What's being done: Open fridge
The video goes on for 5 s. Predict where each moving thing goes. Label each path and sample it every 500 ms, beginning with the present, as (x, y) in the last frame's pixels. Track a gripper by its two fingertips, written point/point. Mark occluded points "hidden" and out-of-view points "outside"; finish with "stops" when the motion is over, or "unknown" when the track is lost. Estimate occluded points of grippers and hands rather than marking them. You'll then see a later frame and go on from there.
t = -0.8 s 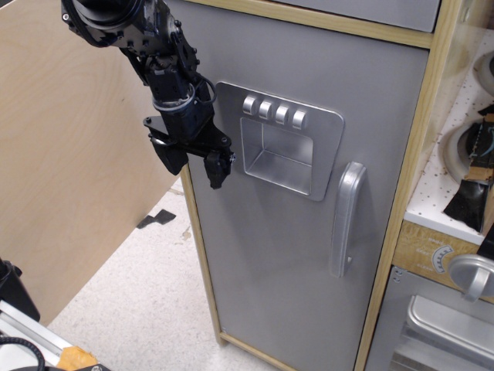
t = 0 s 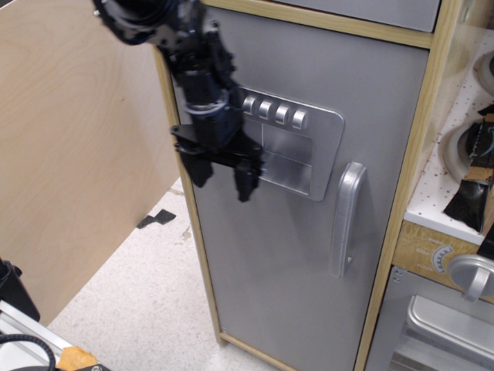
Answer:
grey fridge door: (287, 184) (287, 184) (287, 184) (287, 185) (287, 185) (280, 192) (267, 205) (267, 205) (269, 204) (266, 206) (242, 216)
black robot gripper: (199, 185)/(244, 201) (268, 198)/(320, 215) (316, 199)/(373, 217) (322, 198)/(366, 212) (328, 197)/(360, 208) (309, 220)/(338, 228) (276, 260)/(335, 278) (335, 287)/(404, 314) (370, 231)/(430, 263) (351, 208)/(403, 240) (304, 227)/(359, 260)

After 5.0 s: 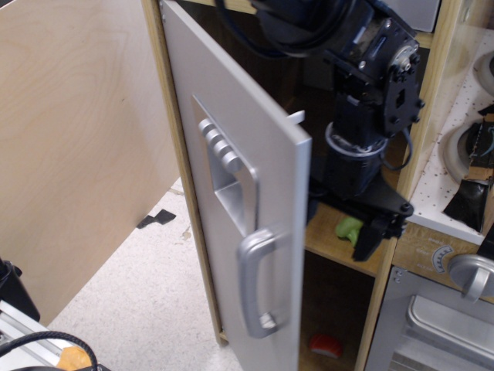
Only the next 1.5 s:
grey fridge door: (242, 216) (204, 219) (166, 222) (136, 224)
black robot gripper: (304, 227)/(359, 260) (251, 207)/(303, 238) (198, 186)/(246, 216) (155, 170)/(201, 198)

